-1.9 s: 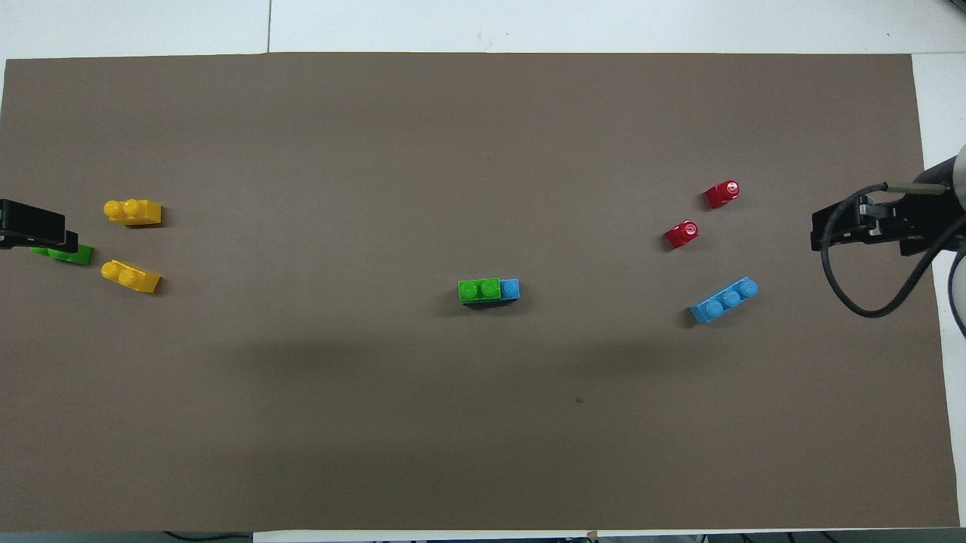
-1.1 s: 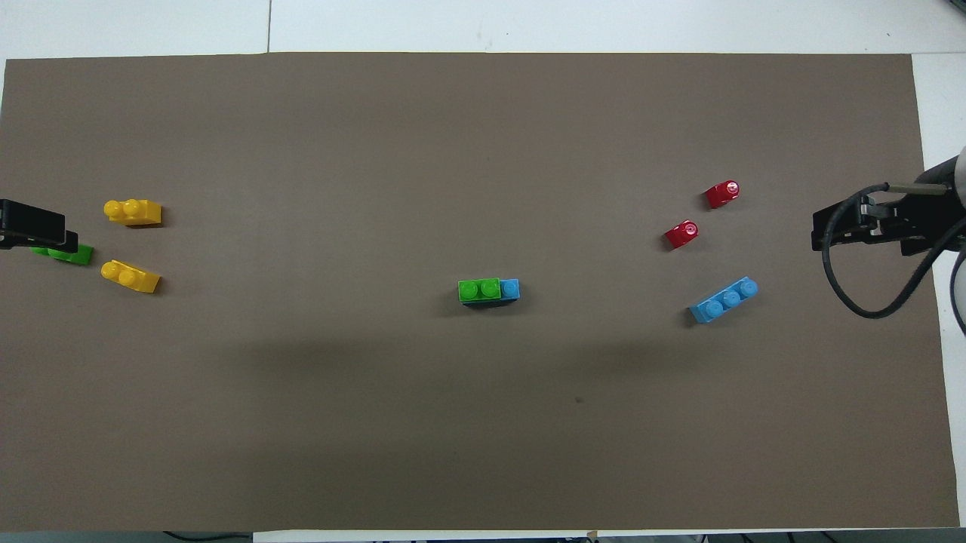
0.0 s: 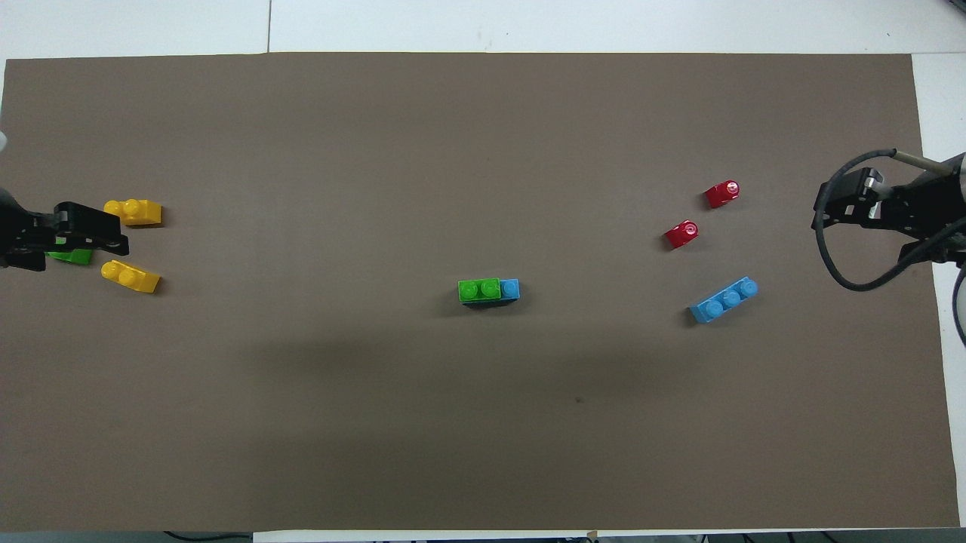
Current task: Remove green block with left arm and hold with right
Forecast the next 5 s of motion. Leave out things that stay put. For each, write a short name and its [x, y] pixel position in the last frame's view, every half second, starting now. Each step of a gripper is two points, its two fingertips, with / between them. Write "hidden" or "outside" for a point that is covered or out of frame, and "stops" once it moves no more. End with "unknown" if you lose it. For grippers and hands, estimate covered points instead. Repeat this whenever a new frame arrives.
robot's left gripper: [117, 244]/[38, 260] [186, 238]/[115, 274] [207, 226]/[149, 280] [235, 211]/[197, 280] [269, 207]/[249, 282] [317, 226]/[302, 299] [351, 247]/[340, 319] [380, 251]/[377, 320] [396, 249]/[401, 316] [417, 253]/[423, 317] [430, 259]/[437, 321]
robot's right gripper: [902, 252]/[820, 221] [835, 277]/[792, 204] [789, 285]/[765, 208] [733, 302]/[719, 226] [687, 312]/[674, 241] [659, 314]/[651, 245] [603, 317]/[596, 250] [583, 326]/[574, 264] [558, 320]/[551, 262] [548, 315]/[543, 258] [527, 308]/[523, 253]

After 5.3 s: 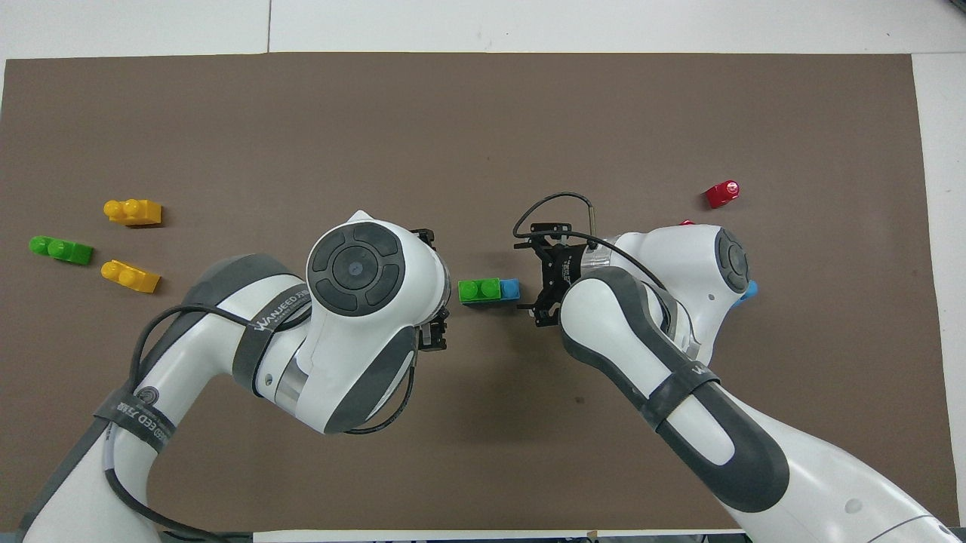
robot's left gripper: [430, 259]/[437, 320] [429, 258]/[438, 320] [432, 260]/[441, 321] [433, 261]/[444, 322] [436, 262]/[448, 323] [445, 268]/[458, 329] [445, 267]/[458, 328] [445, 266]/[458, 326] [444, 265]/[459, 325] [446, 263]/[461, 322] [451, 262]/[465, 320]
robot's right gripper: [521, 303]/[518, 249] [506, 300]/[503, 247] [502, 302]/[500, 248] [505, 307]/[502, 254] [503, 311]/[500, 259] [499, 316]/[496, 264] [501, 318]/[498, 265] [501, 309]/[500, 273] [501, 300]/[501, 280] stops

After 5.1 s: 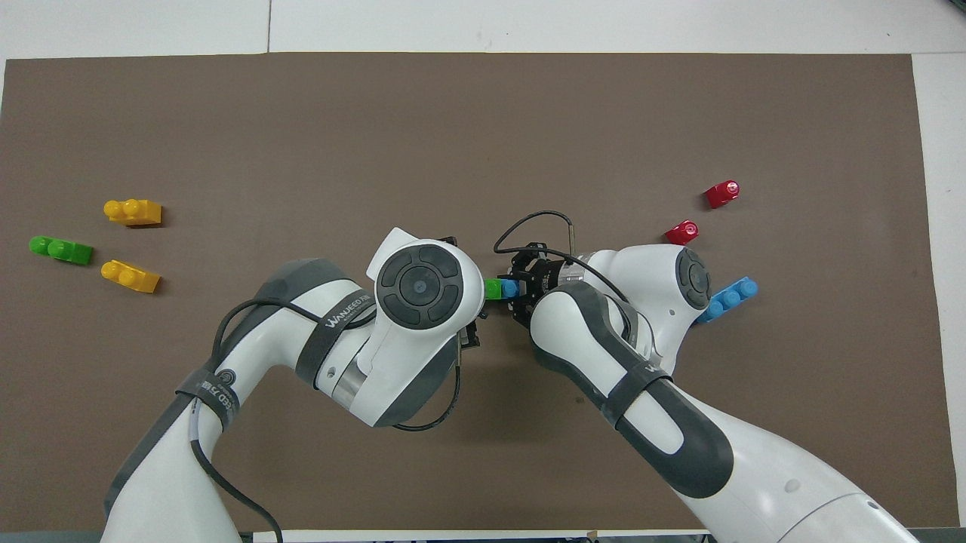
green block: [480, 290] [480, 290] [483, 287] [483, 285] [483, 284] [483, 283] [479, 275] [455, 275] [389, 285] [317, 287] [242, 283]
long blue block: [491, 291] [491, 291] [492, 289] [492, 287] [492, 285] [492, 285] [493, 285] [500, 280] [517, 271] [567, 264] [626, 262]
robot's left gripper: [453, 262]/[466, 319] [458, 257]/[471, 312] [460, 255]/[474, 309] [461, 257]/[474, 307] [469, 273]/[474, 294] [469, 271]/[474, 292] [467, 263]/[471, 285] [447, 266]/[451, 290] [377, 270]/[376, 297] [310, 270]/[304, 296] [228, 259]/[218, 284]
robot's right gripper: [502, 299]/[501, 279] [502, 299]/[501, 279] [503, 296]/[503, 276] [503, 296]/[503, 276] [504, 294]/[504, 275] [504, 293]/[504, 273] [505, 294]/[505, 275] [508, 292]/[508, 273] [529, 281]/[529, 261] [571, 274]/[570, 254] [638, 271]/[635, 250]

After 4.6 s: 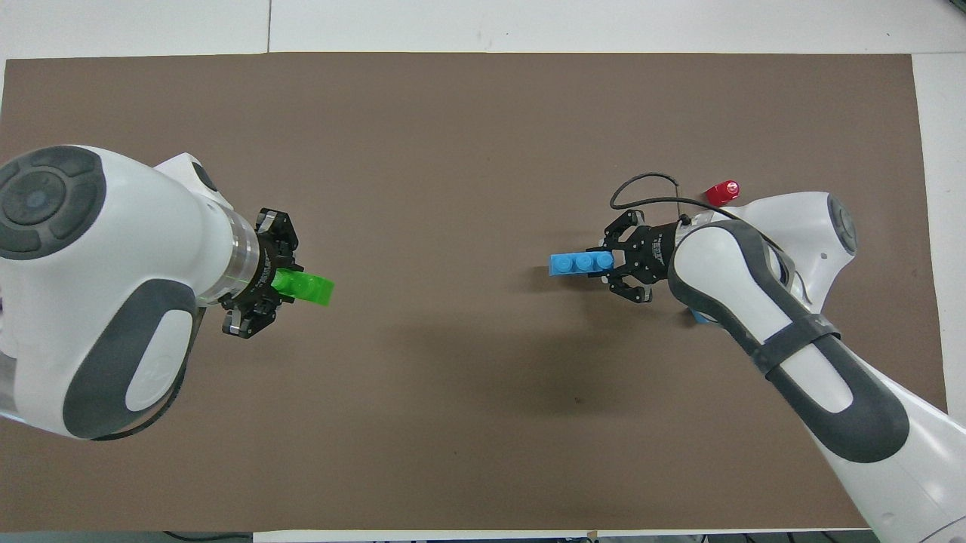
green block: [302, 287] [224, 282] [196, 287] [196, 279] [204, 273] [210, 269] [211, 266] stops
long blue block: [581, 262] [639, 262] [655, 262] [656, 266] [656, 270] [655, 273] [654, 273] [652, 273] stops
robot's left gripper: [292, 267]/[285, 293] [216, 262]/[206, 286] [193, 267]/[182, 288] [194, 261]/[183, 280] [203, 253]/[193, 271] [207, 249]/[197, 267] [207, 249]/[197, 266] [208, 244]/[196, 263] [208, 227]/[180, 271] [193, 214]/[160, 261] [154, 196]/[106, 242]
robot's right gripper: [590, 273]/[588, 253] [649, 270]/[646, 250] [665, 269]/[661, 249] [666, 272]/[662, 253] [665, 275]/[661, 256] [666, 276]/[662, 257] [664, 278]/[659, 259] [662, 277]/[658, 258] [655, 280]/[649, 254] [661, 289]/[650, 244] [663, 285]/[653, 233]

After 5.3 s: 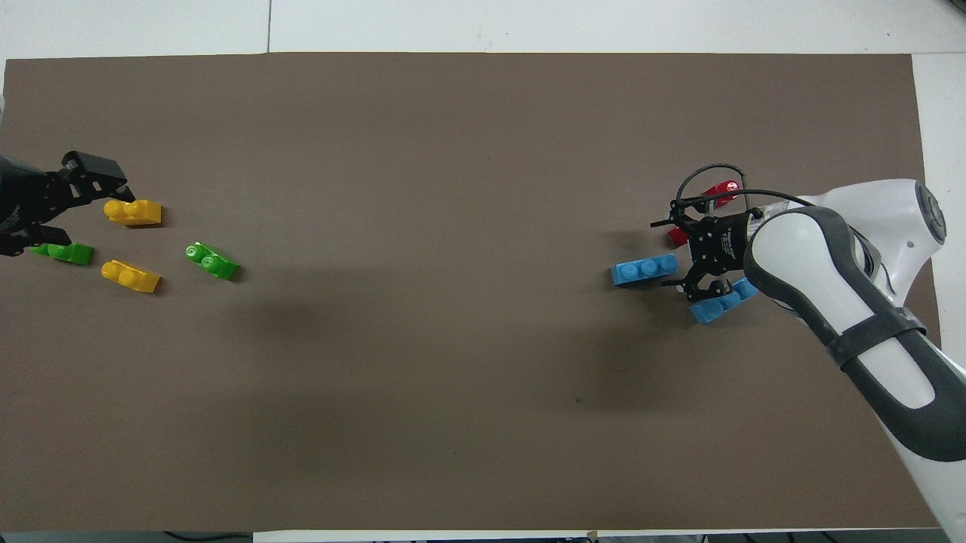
robot's left gripper: [122, 194]/[63, 234] [98, 234]/[22, 266] [76, 268]/outside [78, 253]/outside [73, 242]/outside stops
robot's right gripper: [663, 280]/[653, 227] [683, 269]/[667, 214] [735, 239]/[703, 185] [778, 223]/[727, 186] [831, 204]/[764, 185] [842, 225]/[769, 210] [937, 232]/[846, 240] [927, 225]/[839, 234] [921, 242]/[835, 248] [916, 250]/[831, 253] [916, 253]/[831, 256]

